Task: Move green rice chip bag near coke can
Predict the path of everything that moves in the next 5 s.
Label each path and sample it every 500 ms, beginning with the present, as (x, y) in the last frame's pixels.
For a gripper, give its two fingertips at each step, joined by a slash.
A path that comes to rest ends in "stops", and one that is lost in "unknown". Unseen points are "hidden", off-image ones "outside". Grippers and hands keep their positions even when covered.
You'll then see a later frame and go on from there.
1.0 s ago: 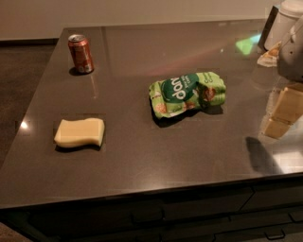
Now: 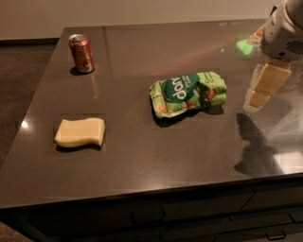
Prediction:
green rice chip bag: (187, 95) (187, 95) (187, 95) (187, 95) (186, 95) (184, 95) (172, 89) (156, 80) (139, 70) (122, 68) (112, 69)
robot gripper: (250, 109)/(249, 42) (233, 94)/(232, 36) (220, 95)/(218, 44) (211, 99)/(209, 54) (206, 98)/(204, 64) (201, 98)/(200, 74) (189, 90)/(187, 71) (172, 79)/(170, 62) (155, 68)/(152, 53) (138, 66)/(136, 52) (126, 67)/(124, 52)

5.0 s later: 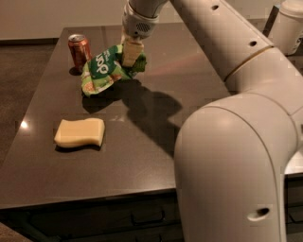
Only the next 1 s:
green rice chip bag: (112, 69) (111, 71) (115, 74)
robot gripper: (126, 67)/(124, 52) (123, 68)/(120, 53) (121, 69)/(117, 49)

